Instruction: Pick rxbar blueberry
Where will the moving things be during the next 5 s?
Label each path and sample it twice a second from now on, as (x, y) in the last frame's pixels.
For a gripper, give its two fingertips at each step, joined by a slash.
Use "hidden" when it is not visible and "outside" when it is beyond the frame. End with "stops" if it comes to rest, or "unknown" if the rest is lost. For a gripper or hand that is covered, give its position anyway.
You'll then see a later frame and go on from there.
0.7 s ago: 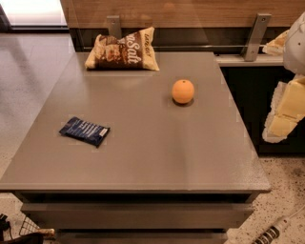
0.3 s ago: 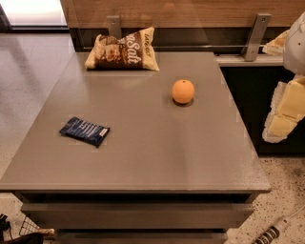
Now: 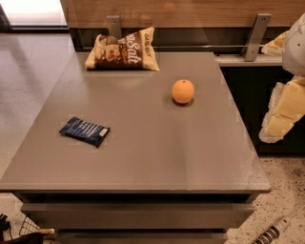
robot gripper: (264, 138)/(263, 50) (229, 138)/(238, 59) (190, 138)/(203, 68) (173, 139)/(187, 72) (153, 136)/(172, 75) (131, 132)/(156, 77) (109, 128)/(141, 79) (91, 137)/(123, 85) (79, 147)/(113, 93) (70, 153)/(102, 102) (66, 148)/(89, 113)

